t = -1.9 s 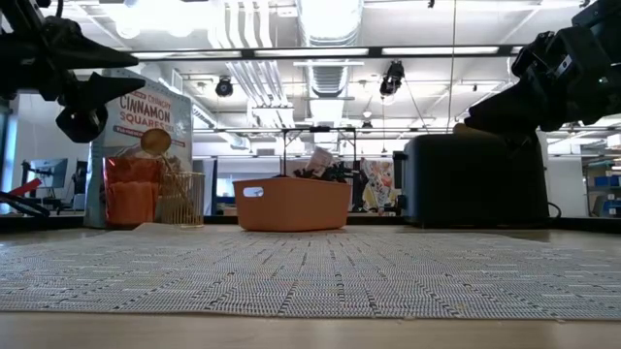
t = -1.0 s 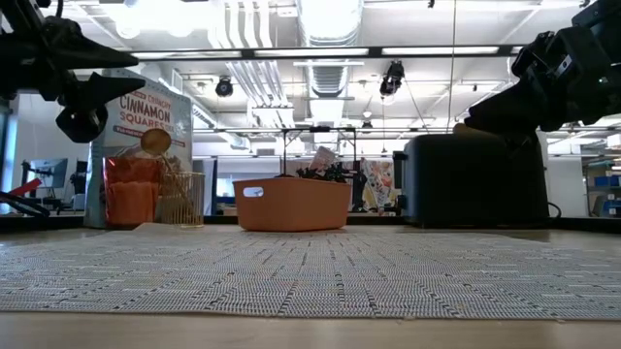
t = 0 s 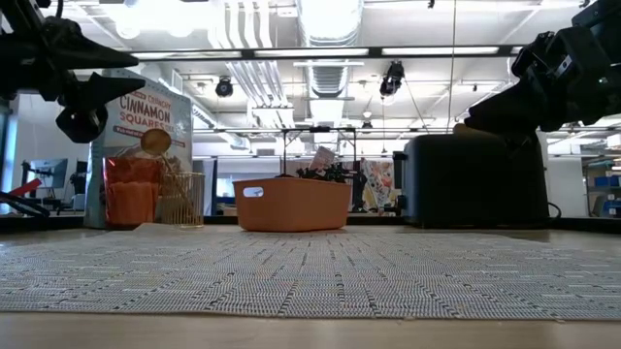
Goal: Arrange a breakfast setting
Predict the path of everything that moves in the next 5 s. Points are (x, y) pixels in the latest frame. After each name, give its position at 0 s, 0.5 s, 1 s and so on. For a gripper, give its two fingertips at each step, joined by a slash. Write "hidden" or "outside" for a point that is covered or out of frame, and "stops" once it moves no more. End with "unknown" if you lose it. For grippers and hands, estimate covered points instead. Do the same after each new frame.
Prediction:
robot's left gripper: (144, 82)/(138, 65) (144, 82)/(138, 65) (144, 82)/(138, 65) (144, 82)/(138, 65) (144, 82)/(138, 65) (146, 85)/(141, 68) (147, 84)/(143, 68) (148, 84)/(145, 67) (149, 49)/(144, 30) (166, 30)/(167, 18) (204, 33)/(207, 24)

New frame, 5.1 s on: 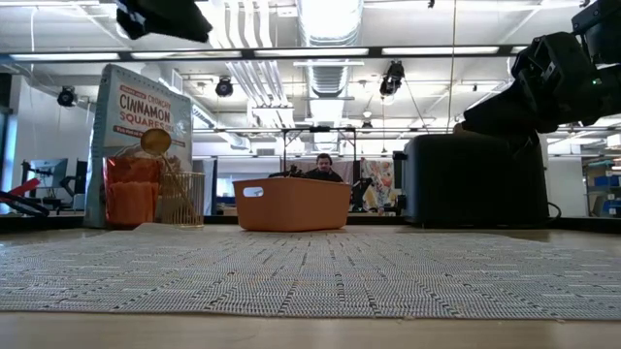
orange plastic basket: (292, 205) (292, 205) (292, 205) (292, 205) (265, 205) (253, 173) (296, 146) (294, 137) (317, 119) (336, 132) (352, 155)
robot's left gripper: (212, 44)/(214, 35) (238, 110)/(236, 110) (276, 154)/(277, 153) (276, 189)/(277, 192) (267, 201)/(268, 202) (277, 163)/(277, 163) (296, 119)/(296, 119) (266, 107)/(266, 107) (295, 95)/(295, 95) (315, 144)/(315, 144) (337, 133)/(337, 133)
robot's right gripper: (463, 119)/(461, 126) (463, 119)/(461, 126) (463, 119)/(461, 127) (463, 119)/(461, 126) (463, 119)/(461, 126) (497, 83)/(488, 97) (544, 63)/(531, 82) (476, 97)/(472, 109) (458, 116)/(461, 125) (457, 114)/(460, 125) (463, 94)/(464, 105)

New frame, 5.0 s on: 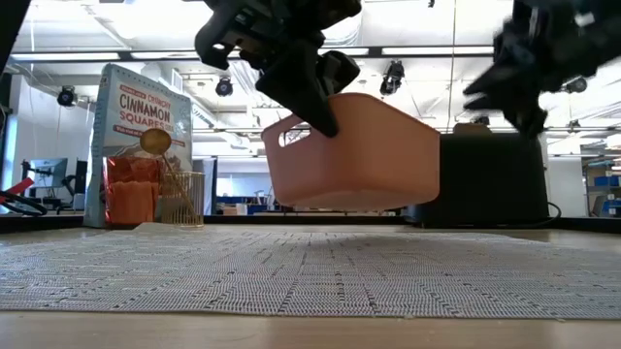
orange plastic basket: (352, 155) (361, 154) (369, 153) (379, 158) (389, 166) (400, 174) (409, 178) (444, 173) (539, 173) hidden hidden
robot's left gripper: (337, 133)/(337, 133) (338, 137)/(338, 137) (354, 129)/(354, 129) (362, 172)/(362, 172) (372, 162)/(372, 162) (373, 159)/(373, 159) (384, 149)/(378, 148) (383, 147)/(368, 143) (382, 139)/(363, 135) (346, 145)/(324, 139) (347, 139)/(328, 134)
robot's right gripper: (463, 94)/(464, 105) (476, 105)/(476, 106) (481, 129)/(468, 133) (469, 118)/(455, 123) (482, 172)/(464, 173) (484, 183)/(481, 183) (483, 183)/(482, 183) (527, 172)/(527, 172) (591, 133)/(591, 134) outside outside

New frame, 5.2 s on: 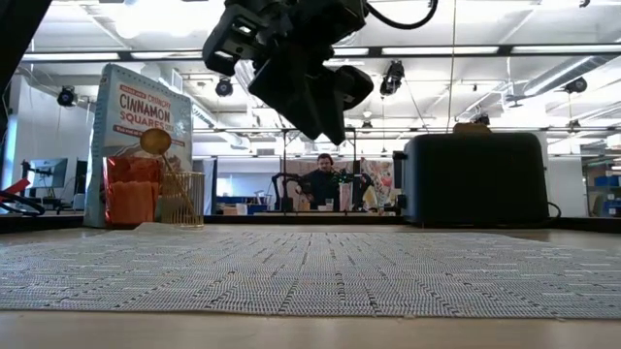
robot's left gripper: (337, 140)/(318, 134) (332, 127)/(310, 119) (316, 124)/(289, 114) (315, 125)/(288, 115) (315, 125)/(289, 115) (315, 125)/(290, 114) (328, 119)/(303, 109) stops

